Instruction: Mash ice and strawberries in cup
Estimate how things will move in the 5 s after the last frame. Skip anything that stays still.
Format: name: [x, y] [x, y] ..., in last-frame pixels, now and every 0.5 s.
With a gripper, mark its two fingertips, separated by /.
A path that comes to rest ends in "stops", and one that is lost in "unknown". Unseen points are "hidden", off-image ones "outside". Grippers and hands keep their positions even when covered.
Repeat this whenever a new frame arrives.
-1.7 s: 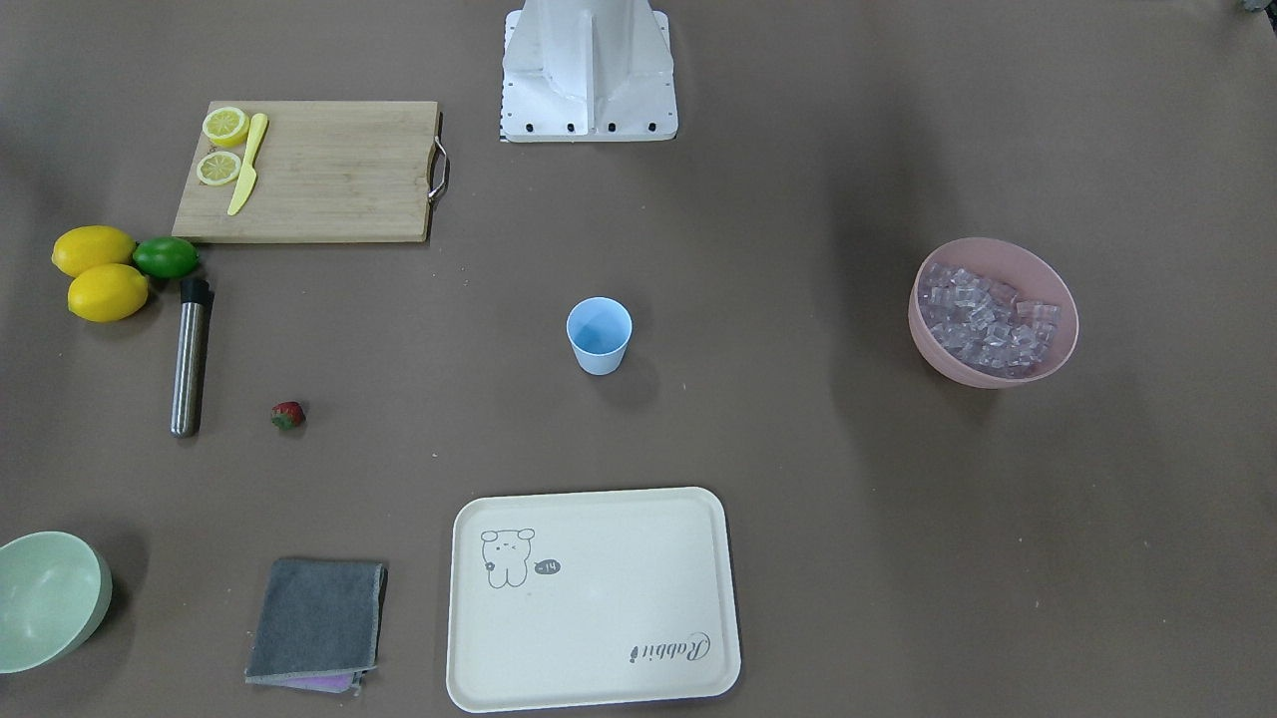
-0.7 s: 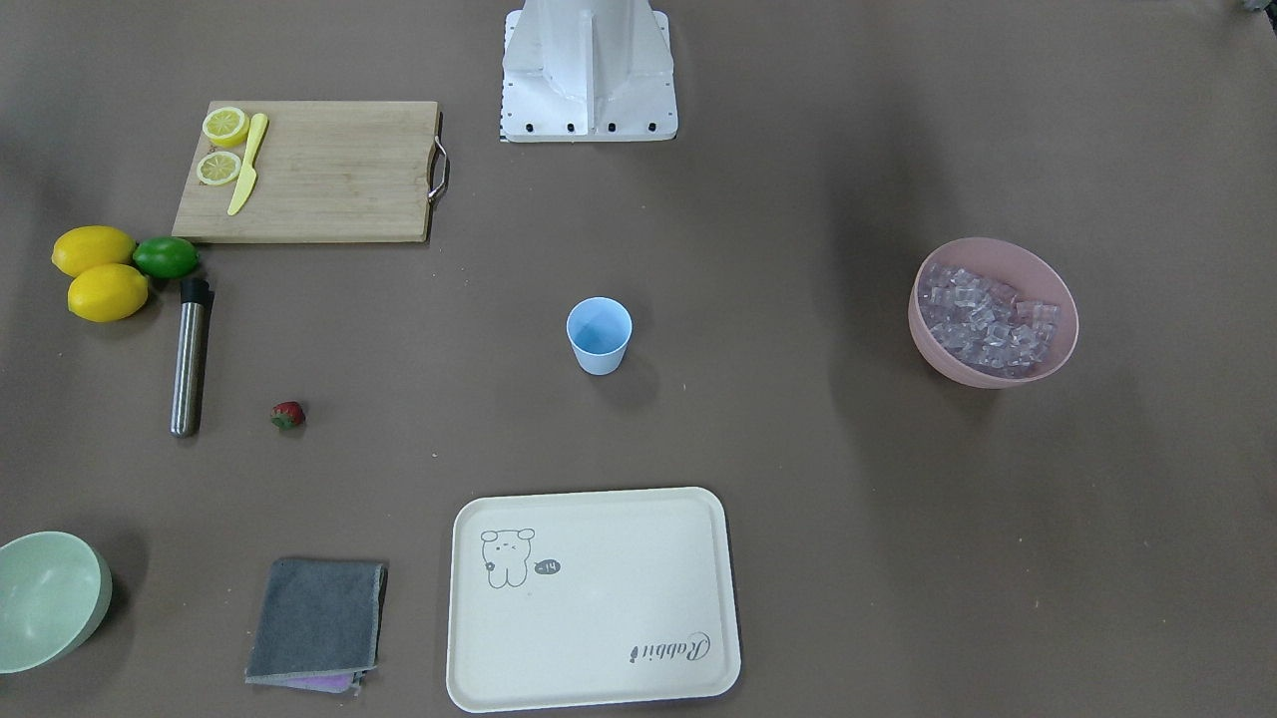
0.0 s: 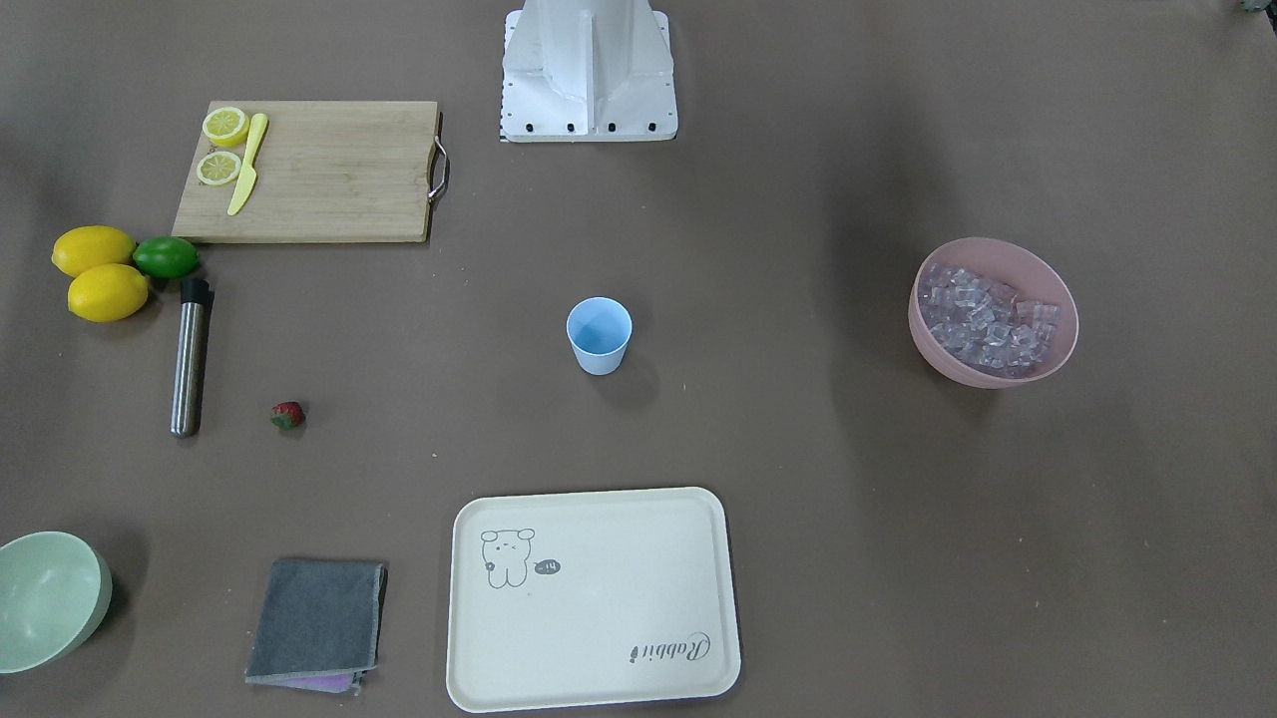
robot's left gripper: outside outside outside/[1263, 253] [1188, 306]/[1113, 288] [1061, 311]/[990, 301] [1027, 307]/[959, 296] [1016, 306]/[954, 295] [1009, 305]/[951, 294] [1003, 303]/[947, 292] [998, 304]/[946, 294] [992, 303]/[949, 295]

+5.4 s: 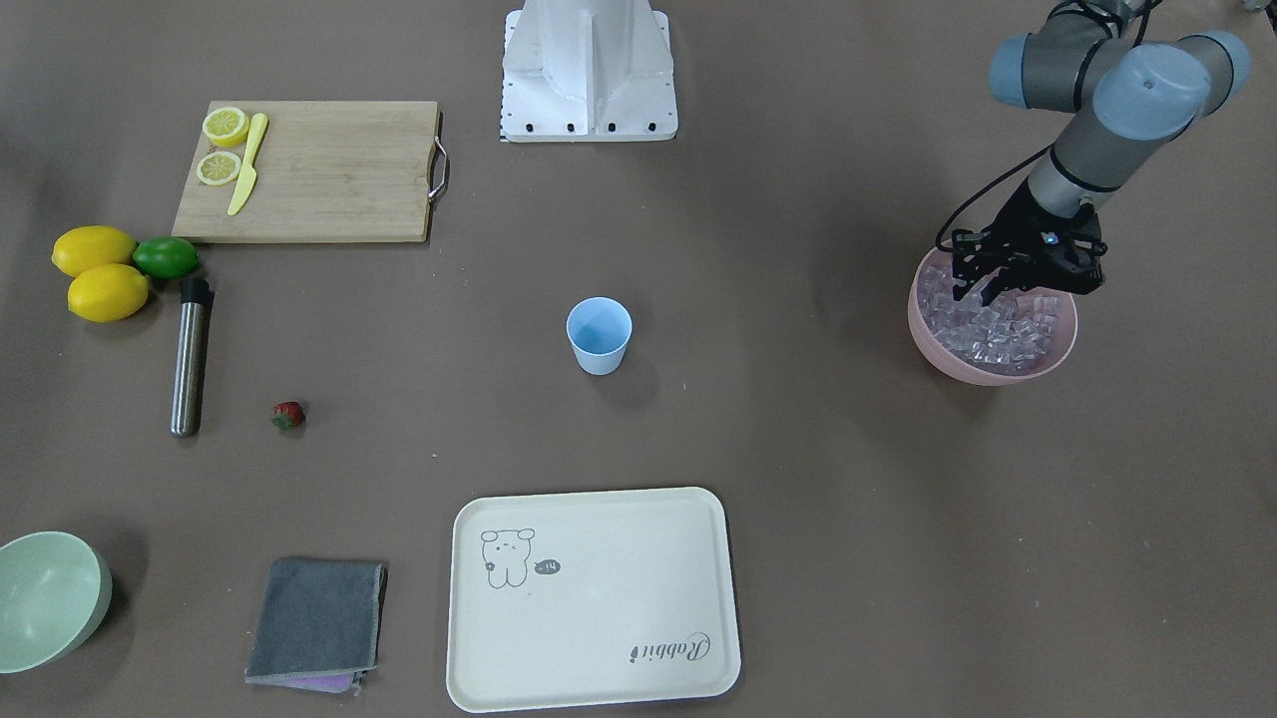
clear ice cube: [972, 301] [967, 295] [943, 295] [877, 298] [784, 290] [692, 277] [648, 282] [622, 295] [602, 310] [598, 331] [597, 341]
robot's left gripper: [981, 302]/[958, 297] [980, 298]/[957, 293] [960, 292]/[937, 285] [884, 302]/[861, 294] [789, 295]/[764, 290] [699, 274]/[673, 272] [647, 282]/[621, 280] [623, 293]/[598, 293] [616, 306]/[589, 304] [639, 300]/[571, 293] [720, 273]/[648, 262]

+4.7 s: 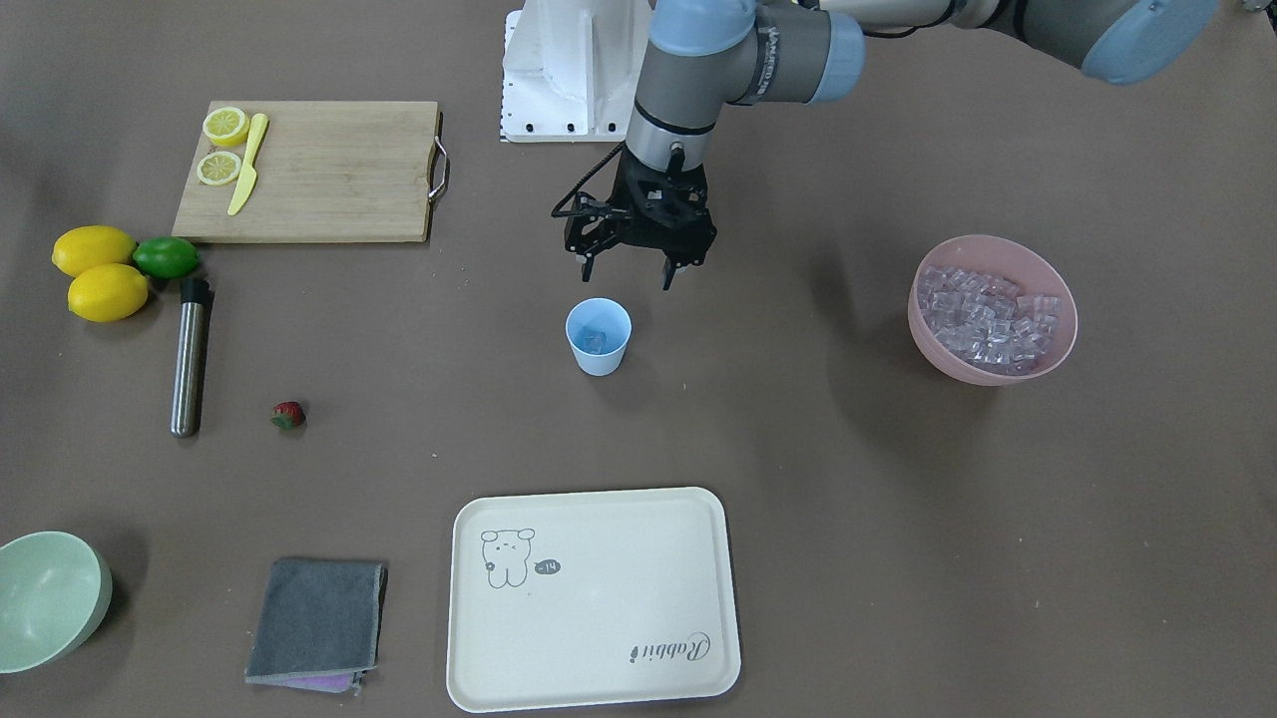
robot's left gripper: [667, 287]/[595, 279] [770, 271]/[697, 260] [901, 298]/[825, 278] [985, 309]/[910, 288] [1014, 318]/[945, 295] [1022, 322]/[954, 300] [1026, 322]/[959, 302] [1026, 320]/[959, 301] [1014, 319]/[951, 302] [1013, 315]/[950, 298] [1005, 312]/[943, 294]

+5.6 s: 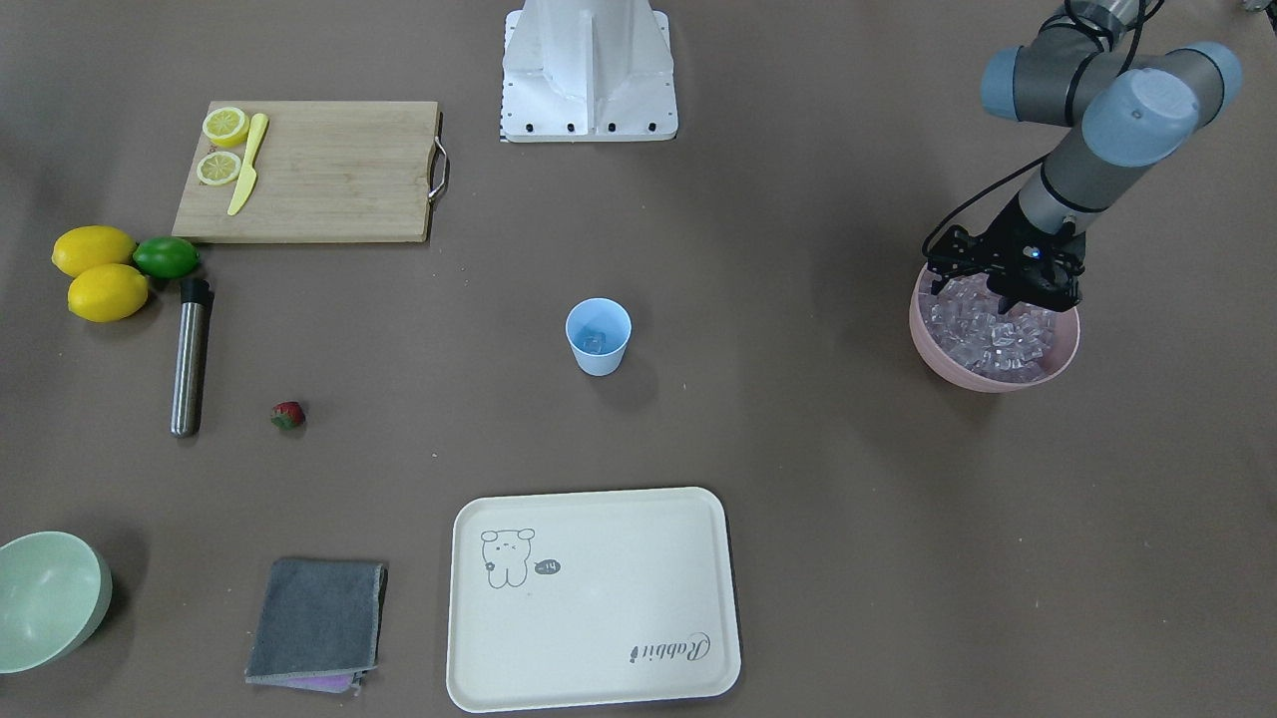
robot's left gripper: [997, 309]/[936, 291] [995, 310]/[938, 293] [984, 311]/[944, 299] [966, 305]/[962, 303] [966, 299]/[966, 299] [996, 326]/[954, 314] [1002, 359]/[942, 343] [1000, 367]/[949, 346] [991, 366]/[944, 344] [981, 364]/[940, 345] [977, 363]/[939, 345]

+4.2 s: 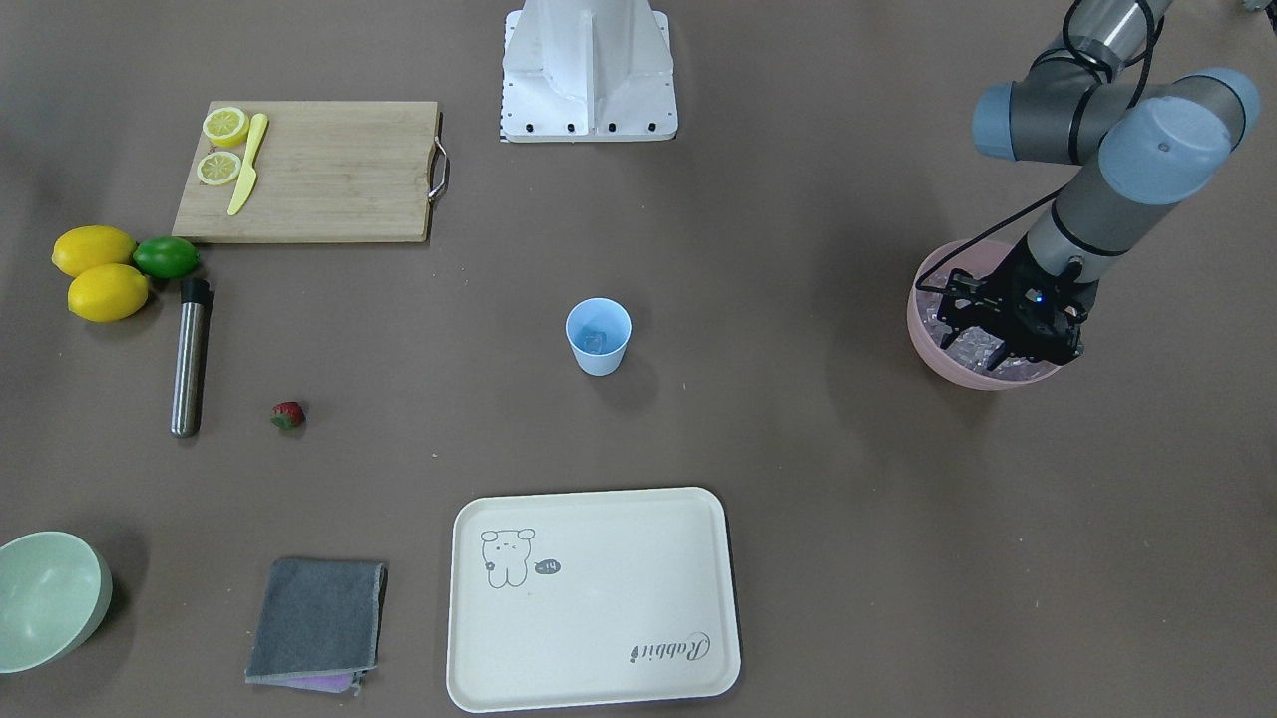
clear ice cube: [966, 351] [964, 352] [963, 352] [962, 353] [954, 347] [947, 342] [939, 336] [842, 325] [734, 314] [626, 303] [606, 318]
robot's left gripper: [988, 365]/[944, 345] [980, 364]/[939, 344] [976, 363]/[940, 345] [978, 364]/[942, 346] [969, 361]/[947, 349] [974, 352]/[954, 341] [955, 337]/[935, 327] [805, 327]/[784, 321] [674, 306]/[653, 302] [622, 302]/[601, 300] [635, 304]/[584, 299]

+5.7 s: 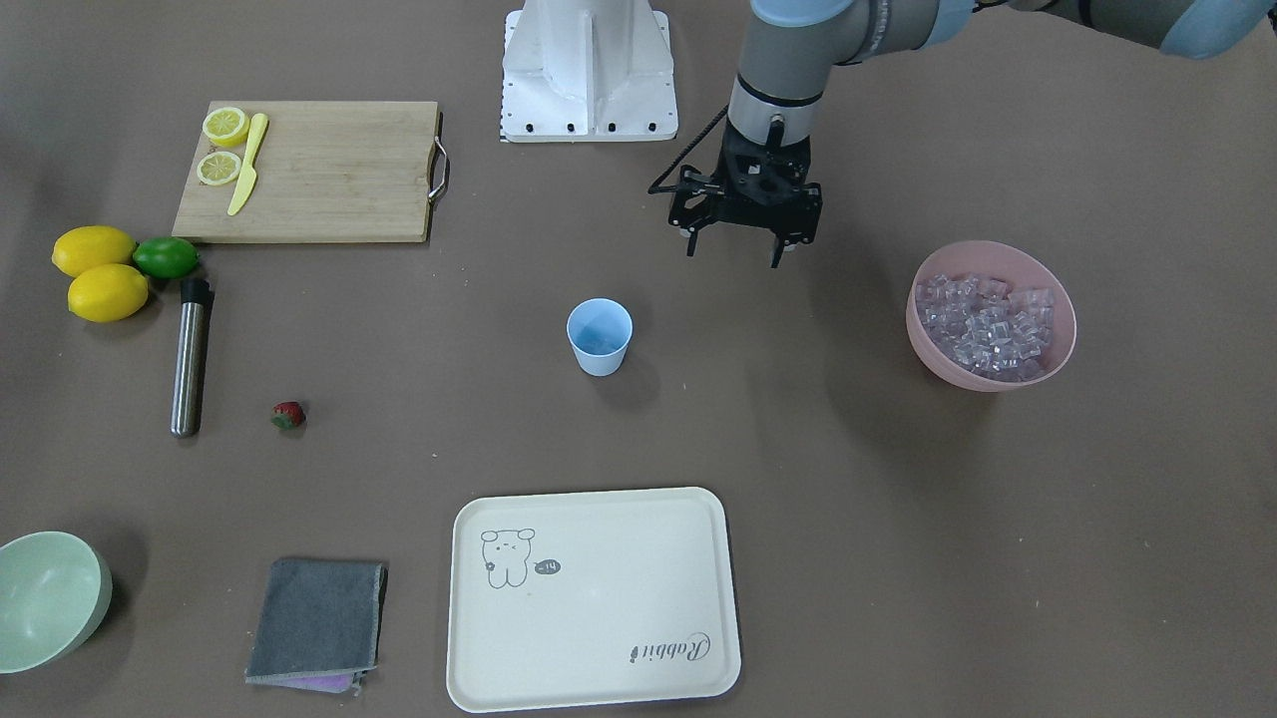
robot's left gripper: [766, 267]/[691, 256] [916, 290]/[838, 270] [990, 315]/[914, 290] [1026, 347]/[951, 321] [1032, 363]/[959, 338] [1032, 359]/[960, 338] [1030, 357]/[958, 339] [1027, 360]/[955, 344] [1023, 369]/[953, 352] [996, 364]/[953, 352] [991, 358]/[955, 347]

